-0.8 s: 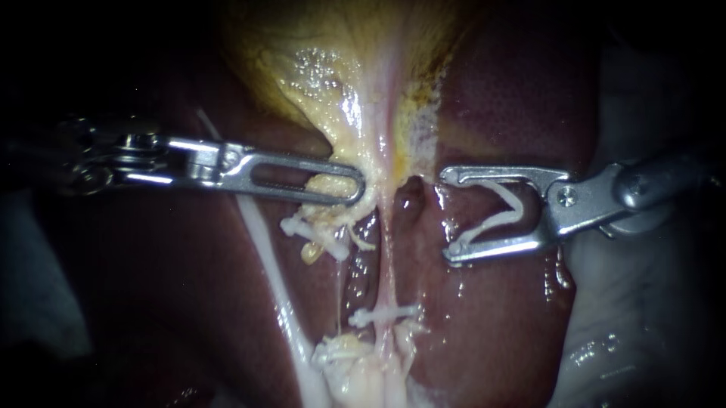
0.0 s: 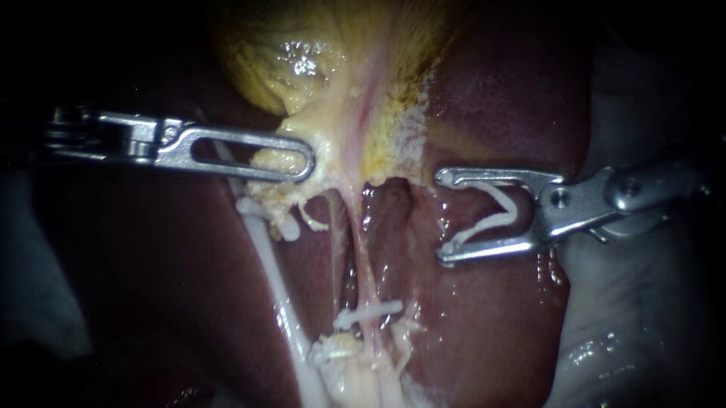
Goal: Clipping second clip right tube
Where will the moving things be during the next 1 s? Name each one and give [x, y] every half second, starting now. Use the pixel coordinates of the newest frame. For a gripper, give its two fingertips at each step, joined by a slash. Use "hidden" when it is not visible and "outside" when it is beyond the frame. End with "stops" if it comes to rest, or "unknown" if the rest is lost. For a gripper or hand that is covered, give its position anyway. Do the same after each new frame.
white surgical clip: [484, 213] [419, 270] [370, 304]
right gripper: [437, 177]/[439, 257] [382, 245]/[375, 307] [332, 281]/[327, 339]

